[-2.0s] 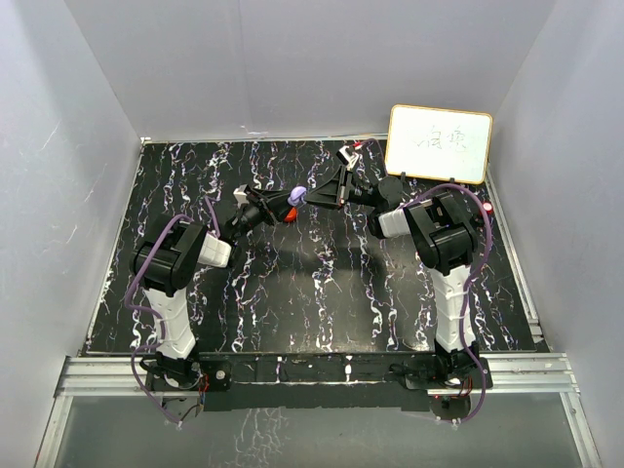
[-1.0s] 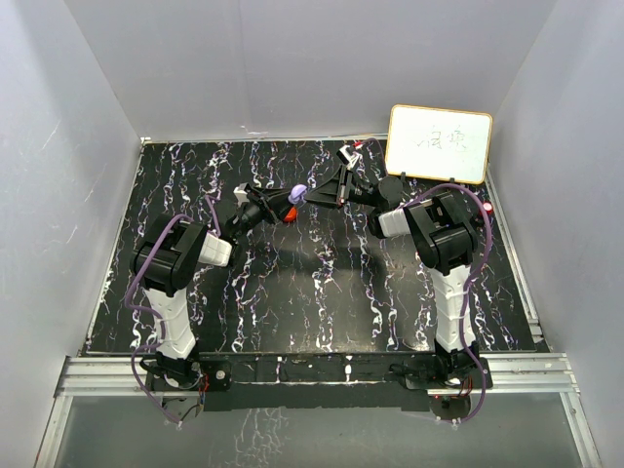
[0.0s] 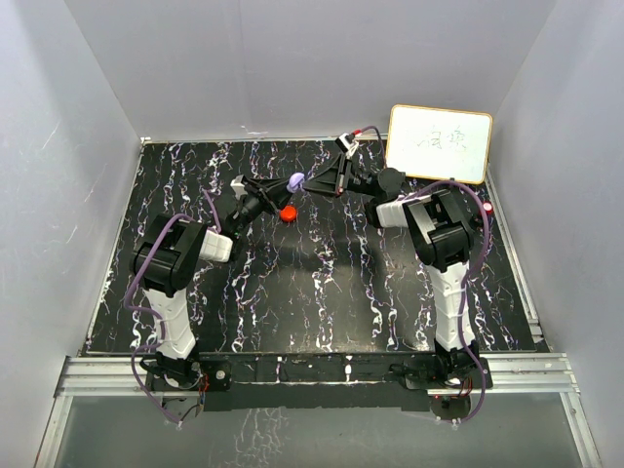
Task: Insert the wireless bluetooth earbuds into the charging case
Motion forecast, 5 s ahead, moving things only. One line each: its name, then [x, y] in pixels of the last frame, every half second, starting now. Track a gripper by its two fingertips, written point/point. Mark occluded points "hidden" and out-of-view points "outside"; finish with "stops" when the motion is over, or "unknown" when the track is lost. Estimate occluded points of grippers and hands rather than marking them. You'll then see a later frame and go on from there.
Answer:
purple charging case: [295, 182] [294, 175] [293, 170] [294, 168] [294, 168] [295, 168] [296, 167] [297, 167] [298, 167] [298, 173] [298, 178]
purple earbud: [300, 186] [299, 180] [298, 175] [298, 173] [299, 173] [300, 173] [301, 173] [302, 172] [303, 172] [303, 177] [306, 181]
robot's left gripper: [299, 183]/[295, 177] [297, 177]/[294, 172] [297, 169]/[293, 163] [297, 168]/[293, 163] [297, 167]/[293, 162] [297, 168]/[294, 162] [298, 168]/[294, 163] [299, 169]/[295, 163] [300, 168]/[296, 163] [299, 176]/[296, 171] [299, 180]/[296, 175]
robot's right gripper: [301, 186]/[300, 187] [300, 180]/[299, 181] [300, 172]/[298, 173] [300, 172]/[299, 173] [300, 172]/[298, 173] [301, 172]/[300, 173] [303, 172]/[302, 173] [304, 171]/[303, 172] [305, 171]/[303, 172] [306, 176]/[305, 177] [310, 179]/[309, 180]

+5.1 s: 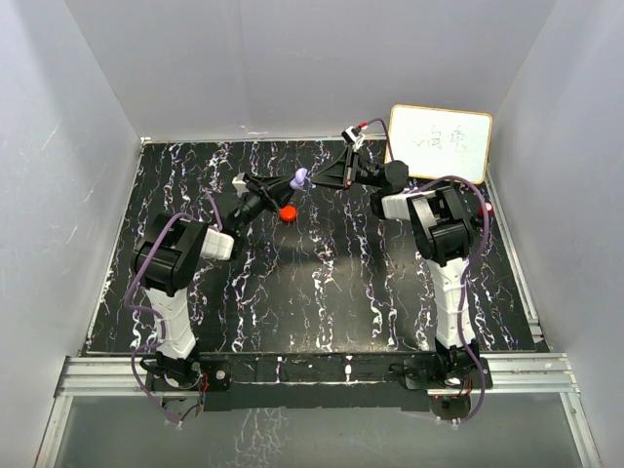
purple charging case: [298, 178] [294, 182] [299, 189] [301, 197] [300, 199] [299, 200] [298, 201] [296, 200] stops
purple earbud: [307, 181] [318, 190] [322, 217] [316, 259] [316, 277] [317, 281] [317, 281] [317, 281] hidden hidden hidden
robot's left gripper: [299, 181]/[296, 175] [294, 183]/[291, 178] [300, 191]/[298, 185] [303, 196]/[301, 190] [302, 199]/[300, 193] [301, 201]/[299, 195] [300, 201]/[298, 195] [297, 201]/[295, 195] stops
robot's right gripper: [311, 179]/[310, 180] [321, 185]/[320, 185] [326, 214]/[326, 215] [327, 211]/[326, 211] [330, 223]/[330, 224] [319, 241]/[328, 238] [326, 274]/[342, 266] [320, 289]/[334, 281] [316, 288]/[327, 282] [314, 286]/[322, 281] [313, 284]/[319, 280]

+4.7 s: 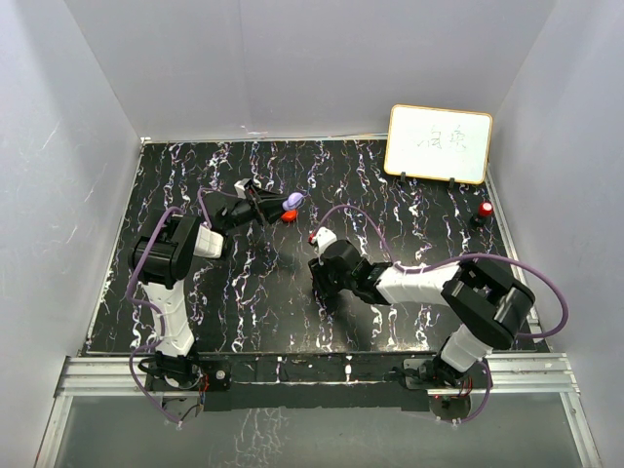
purple charging case: [293, 201] [292, 201] [291, 200] [291, 198] [291, 197] [292, 201] [292, 207] [292, 210] [293, 213] stops
purple earbud: hidden [314, 277] [315, 261] [315, 238] [309, 224] [306, 216] [305, 214] [307, 220] [310, 225] stops
robot's right gripper: [313, 285]/[321, 280] [314, 283]/[318, 280] [310, 271]/[314, 269] [321, 235]/[325, 235] [312, 220]/[315, 220] [308, 216]/[310, 217] [307, 214]/[309, 215] [310, 222]/[312, 224] [314, 225]/[316, 228] stops

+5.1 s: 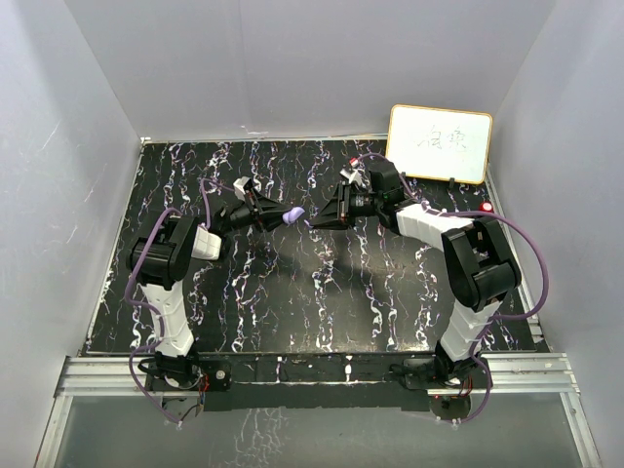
purple earbud: [307, 224] [304, 223] [300, 220] [299, 220] [298, 220] [297, 218] [296, 217] [296, 216] [295, 215] hidden hidden
robot's right gripper: [310, 223]/[312, 225] [307, 222]/[308, 224] [303, 219]/[305, 222] [302, 220]/[304, 223] [302, 220]/[303, 222] [300, 218]/[301, 221] [298, 215]/[300, 217] stops

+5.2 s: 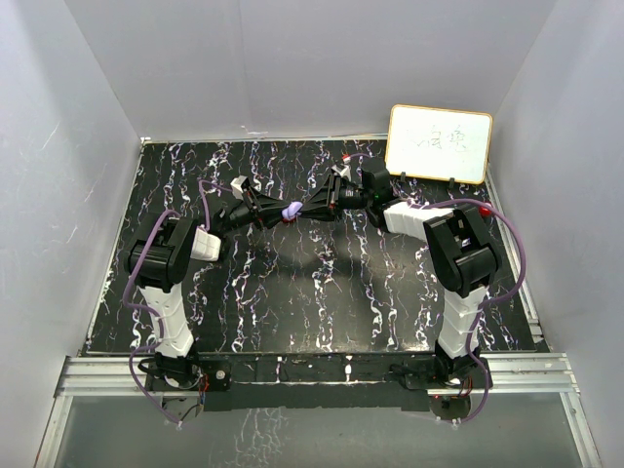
purple charging case: [292, 211] [292, 211] [292, 212] [293, 212] [294, 213] [291, 205] [281, 197] [283, 195] [284, 201] stops
robot's left gripper: [294, 210]/[293, 205] [294, 210]/[293, 205] [295, 211]/[293, 206] [296, 212]/[295, 206] [297, 212]/[295, 206] [292, 206]/[290, 200] [281, 200]/[279, 194] [283, 197]/[280, 191] [285, 203]/[282, 197] stops
robot's right gripper: [297, 210]/[299, 214] [297, 210]/[299, 215] [298, 211]/[299, 215] [301, 208]/[303, 212] [312, 213]/[313, 217] [327, 206]/[332, 210] [335, 206]/[345, 207] [318, 201]/[332, 199] [296, 177]/[312, 175] [280, 183]/[296, 178] [287, 190]/[303, 185]

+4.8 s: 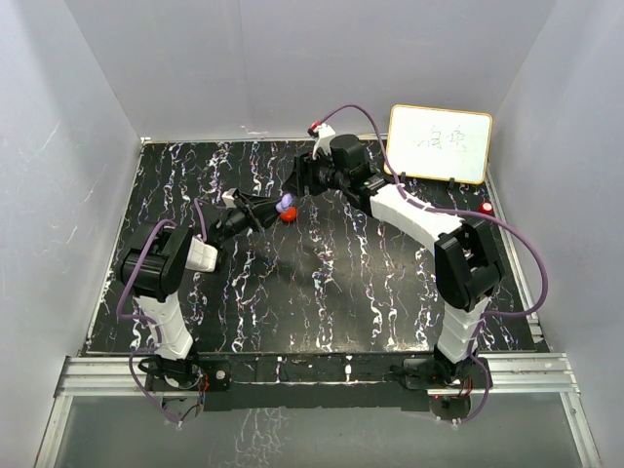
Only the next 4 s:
purple charging case: [284, 203] [286, 205] [287, 211] [287, 218] [302, 231] [309, 234] [308, 236] [305, 236] [303, 236]
robot's left gripper: [287, 204]/[284, 198] [287, 203]/[285, 197] [287, 209]/[285, 203] [284, 212]/[285, 207] [301, 229]/[303, 225] [306, 230]/[309, 226] [304, 231]/[308, 226] [294, 231]/[303, 222] [237, 212]/[256, 198]
robot's right gripper: [283, 187]/[298, 181] [290, 189]/[306, 183] [327, 190]/[346, 188] [335, 208]/[355, 206] [358, 214]/[380, 216] [359, 215]/[379, 217] [359, 218]/[380, 220] [359, 218]/[380, 220] [363, 219]/[393, 223]

